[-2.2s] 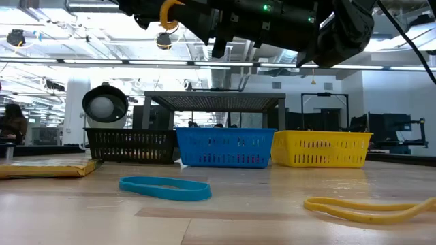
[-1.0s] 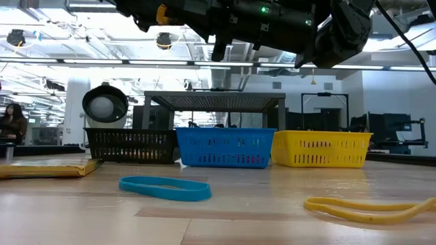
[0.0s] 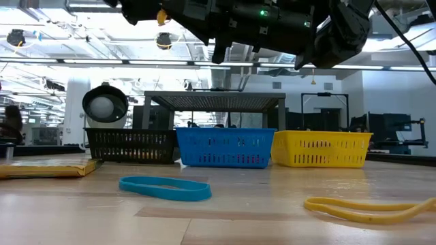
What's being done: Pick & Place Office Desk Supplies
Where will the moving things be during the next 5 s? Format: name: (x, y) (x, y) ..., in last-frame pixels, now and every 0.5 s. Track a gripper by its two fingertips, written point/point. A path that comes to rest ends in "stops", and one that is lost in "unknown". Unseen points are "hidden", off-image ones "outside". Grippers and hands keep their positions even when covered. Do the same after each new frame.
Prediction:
yellow coiled band: (164, 12) (178, 13) (233, 29) (284, 64) (297, 98) (310, 132) (311, 137) (313, 148) stops
robot's left gripper: (172, 15)/(166, 0) (156, 22)/(147, 9) (144, 25)/(134, 12) (130, 33)/(119, 19) (126, 43)/(116, 28) (128, 41)/(117, 26) (128, 41)/(117, 26) (128, 41)/(117, 26) (129, 39)/(118, 25) (130, 36)/(120, 21) (127, 11)/outside
robot's right gripper: (164, 8)/(164, 8) (172, 5)/(172, 5) (240, 29)/(240, 29) (294, 67)/(294, 67) (318, 106)/(318, 106) (322, 134)/(322, 134) (321, 137)/(321, 138) (313, 130)/(315, 133) (276, 59)/(275, 68) outside/(256, 14) outside/(242, 10)

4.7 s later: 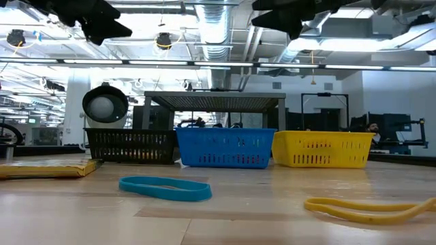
robot's left gripper: (132, 32)/(121, 17) (100, 19)/outside (9, 77)/outside outside outside outside outside outside outside outside outside
robot's right gripper: (252, 7)/(252, 22) outside/(241, 1) outside/(221, 11) outside (226, 3)/(224, 26) (227, 4)/(225, 27) (228, 8)/(225, 30) stops

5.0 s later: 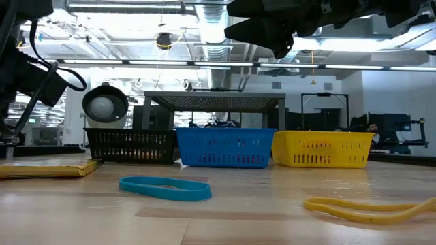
red rubber band: hidden hidden hidden (12, 142) (27, 100) (89, 73) (144, 44) (154, 53) (157, 51) (159, 50) (173, 21)
robot's left gripper: outside outside outside outside (13, 66)/(13, 66) (89, 20)/(89, 20) outside outside outside outside outside
robot's right gripper: (228, 10)/(226, 32) (228, 10)/(226, 32) (228, 10)/(226, 32) (228, 13)/(226, 35) (226, 13)/(225, 36) outside/(217, 1) outside/(183, 9) (154, 2)/(164, 26) (156, 9)/(161, 22) (158, 11)/(158, 12) outside

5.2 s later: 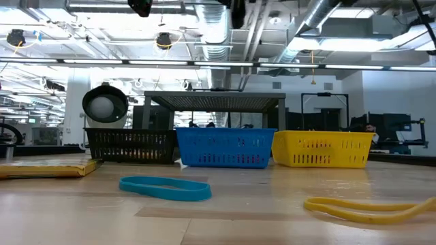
red rubber band: (183, 8) (214, 44) (223, 112) (226, 123) (228, 140) (228, 153) (228, 157) stops
robot's left gripper: outside outside (150, 8)/outside (148, 12)/outside (148, 12)/outside (148, 11)/outside (147, 13)/outside (146, 16)/outside (126, 41)/(106, 22) outside (88, 0)/outside
robot's right gripper: outside (211, 32)/(211, 32) (209, 86)/(209, 86) (217, 120)/(217, 120) (223, 130)/(224, 130) (226, 136)/(231, 138) (219, 113)/(226, 118) (228, 109)/(231, 116) (205, 3)/(203, 24) outside outside

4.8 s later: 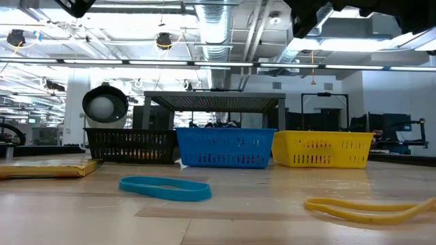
robot's left gripper: outside (97, 61)/(73, 41) (63, 51)/(34, 17) outside outside outside outside (11, 129)/outside (20, 127)/(2, 142) (38, 143)/(26, 160) (36, 174)/(22, 200)

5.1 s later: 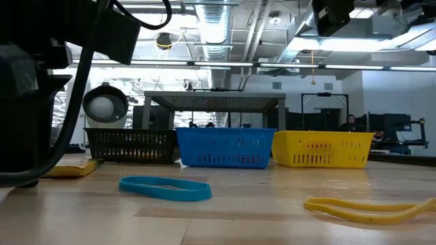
yellow colored pencil box: (45, 168) (45, 168) (45, 168) (45, 168) (45, 168) (45, 168) (44, 167) (52, 151) (68, 126) (89, 97) (130, 57)
robot's left gripper: (38, 172)/(24, 198) (46, 160)/(36, 183) (54, 159)/(46, 180) (61, 161)/(54, 181) (63, 164)/(59, 181) (62, 163)/(57, 180) (59, 167)/(56, 178) (61, 171)/(61, 173) (66, 151)/(66, 151) (99, 71)/(99, 71) outside
robot's right gripper: outside outside outside outside outside outside outside outside outside outside (266, 2)/(248, 26)

